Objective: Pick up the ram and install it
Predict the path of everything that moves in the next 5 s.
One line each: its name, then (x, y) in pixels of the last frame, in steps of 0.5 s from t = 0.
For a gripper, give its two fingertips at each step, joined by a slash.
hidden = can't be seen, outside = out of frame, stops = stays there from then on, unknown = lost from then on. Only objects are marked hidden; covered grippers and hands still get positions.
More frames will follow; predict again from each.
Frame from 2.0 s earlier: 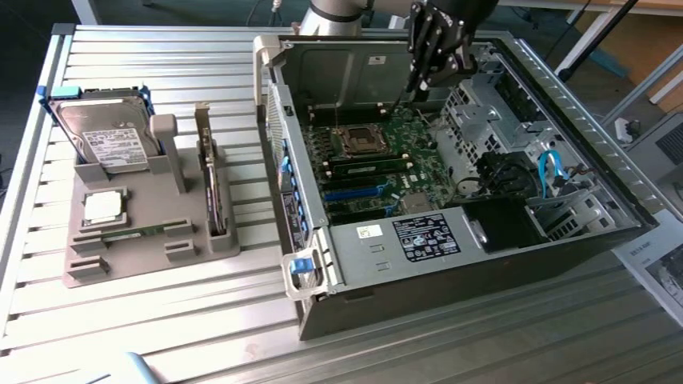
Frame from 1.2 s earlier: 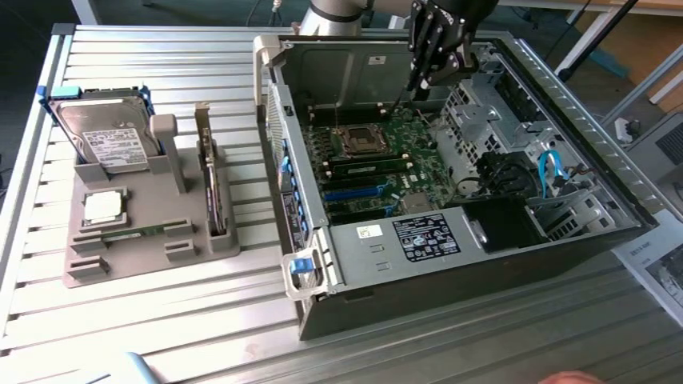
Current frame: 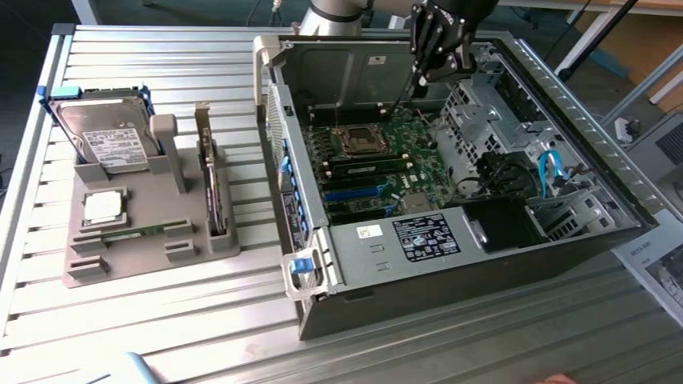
black robot gripper: (413, 95)/(419, 98) (413, 95)/(419, 98) (413, 95)/(419, 98) (416, 95)/(422, 98) (419, 95)/(426, 98) (423, 95)/(430, 98) (427, 94)/(434, 97) (432, 94)/(438, 97) (433, 95)/(439, 98) stops

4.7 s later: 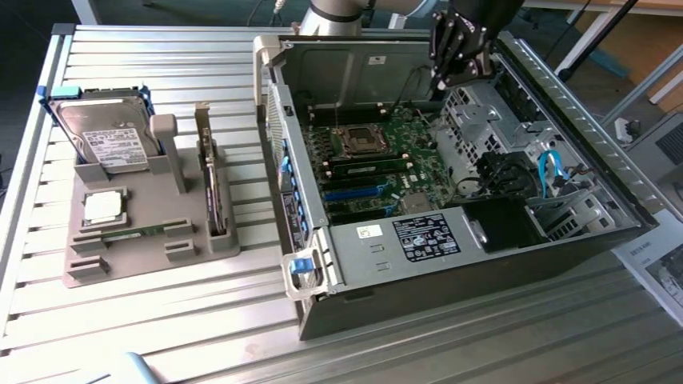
black robot gripper: (431, 98)/(438, 101) (430, 101)/(436, 104) (428, 104)/(435, 107) (427, 107)/(433, 110) (426, 109)/(432, 112) (425, 111)/(431, 114) (424, 113)/(430, 116) (423, 115)/(429, 119) (422, 117)/(428, 121) stops

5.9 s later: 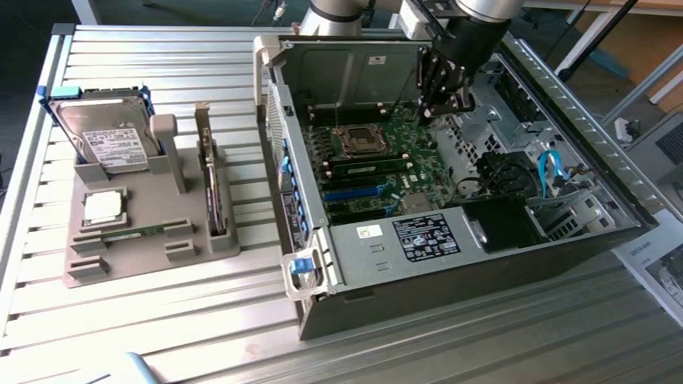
black robot gripper: (418, 125)/(425, 128) (417, 127)/(424, 130) (414, 133)/(421, 136) (412, 137)/(418, 140) (411, 141)/(417, 144) (409, 143)/(415, 147) (408, 147)/(414, 150) (406, 150)/(413, 153) stops

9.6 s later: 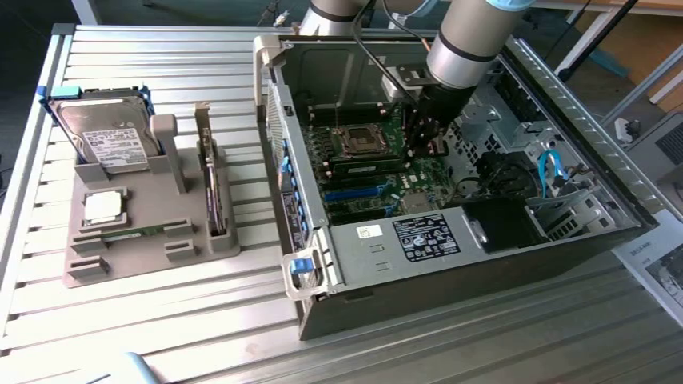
black robot gripper: (403, 161)/(410, 164) (403, 161)/(410, 164) (403, 160)/(409, 163) (403, 159)/(409, 163) (402, 159)/(409, 162) (396, 159)/(402, 162) (389, 160)/(395, 163) (382, 160)/(388, 163) (375, 161)/(382, 163) (370, 161)/(377, 163) (366, 161)/(373, 163)

